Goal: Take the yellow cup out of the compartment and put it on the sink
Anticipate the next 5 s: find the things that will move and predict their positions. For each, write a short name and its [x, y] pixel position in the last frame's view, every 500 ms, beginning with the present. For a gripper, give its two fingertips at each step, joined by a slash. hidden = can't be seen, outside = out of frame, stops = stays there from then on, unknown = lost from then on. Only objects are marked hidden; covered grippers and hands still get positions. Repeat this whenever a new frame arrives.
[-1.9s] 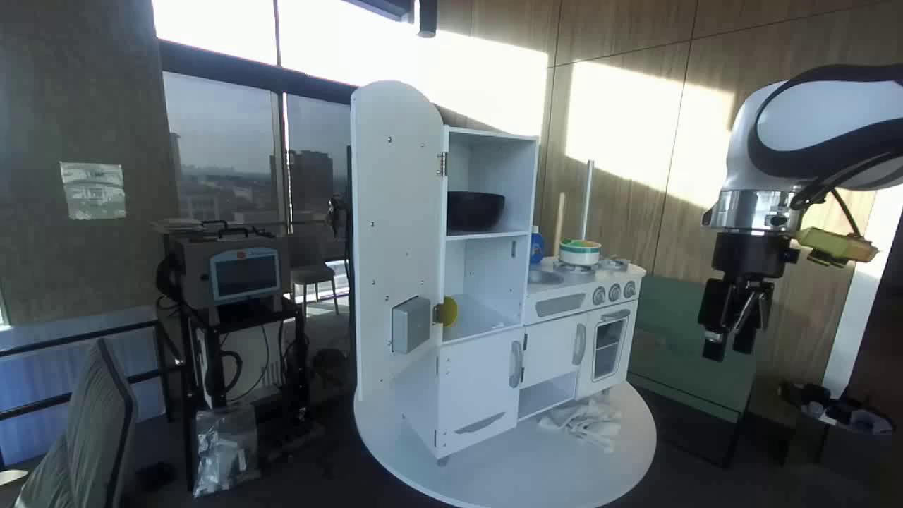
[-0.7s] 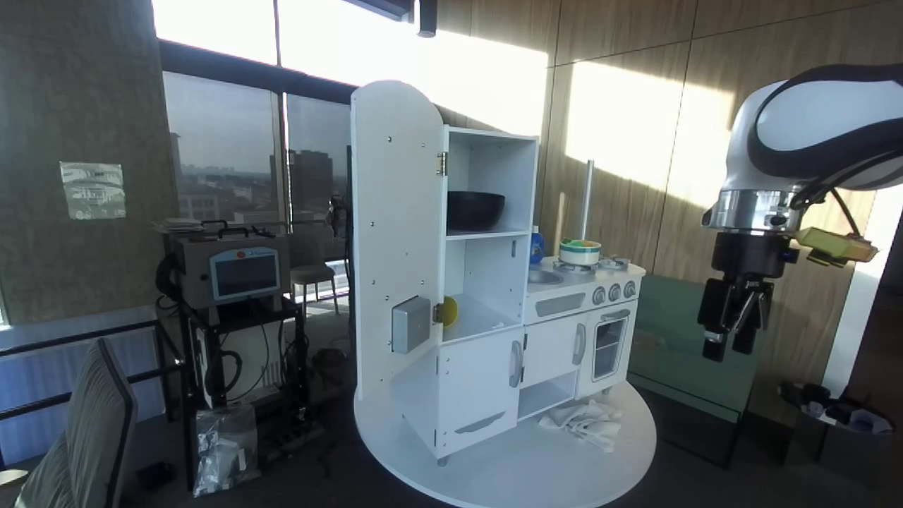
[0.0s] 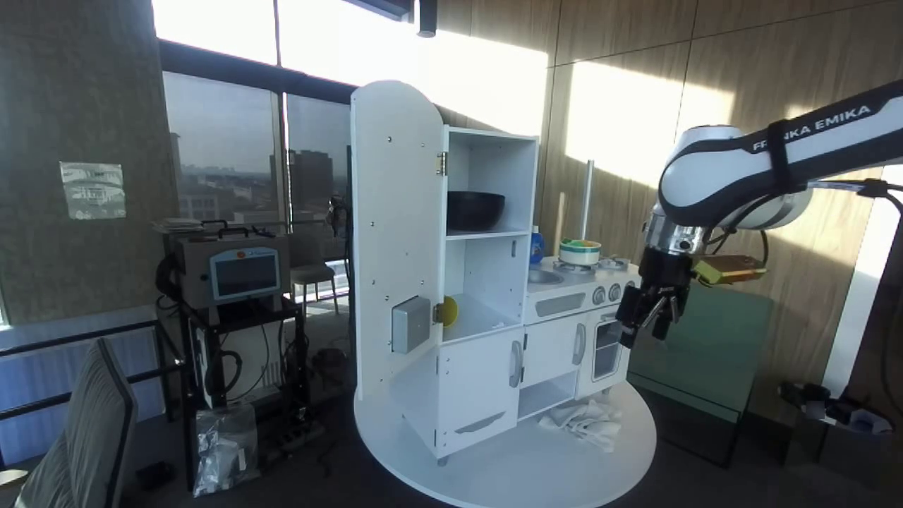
yellow cup: [444, 310] [444, 310] [444, 310] [444, 310] [444, 310] [444, 310] [444, 310] [444, 310] [444, 309] [453, 302] [471, 297]
gripper: [657, 337]/[628, 345] [590, 316]/[561, 324] [548, 307]/[521, 316] [518, 298]/[489, 303] [491, 307]/[460, 309] [486, 309]/[457, 314] [478, 300]/[449, 305] [467, 299]/[445, 303] [459, 301]/[453, 303] [467, 300]/[465, 301] [484, 297]/[482, 297]

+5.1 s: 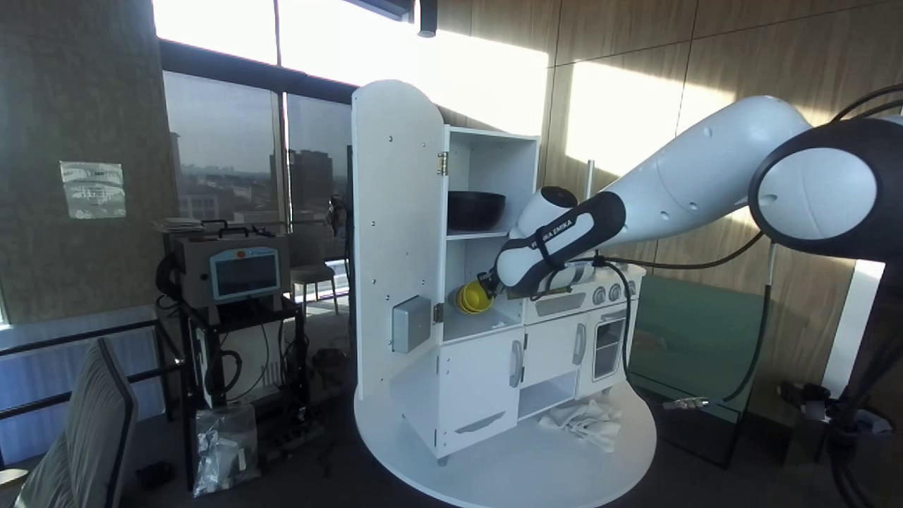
yellow cup: [476, 296] [497, 290] [502, 296] [555, 298] [598, 287] [590, 276] [569, 262] [555, 262] [543, 265] [538, 271] [539, 272]
stack of yellow and orange cups: [467, 299] [476, 299] [483, 302] [469, 302] [457, 304] [443, 308] stops
gripper: [491, 296]/[489, 296] [512, 289]/[510, 289] [516, 298]/[514, 299] [573, 292]/[571, 292] [622, 280]/[619, 280] [610, 266]/[608, 266] [586, 254]/[584, 255] [567, 254]/[565, 255] [560, 259]/[558, 260] [563, 263]/[552, 266] [575, 245]/[548, 253]

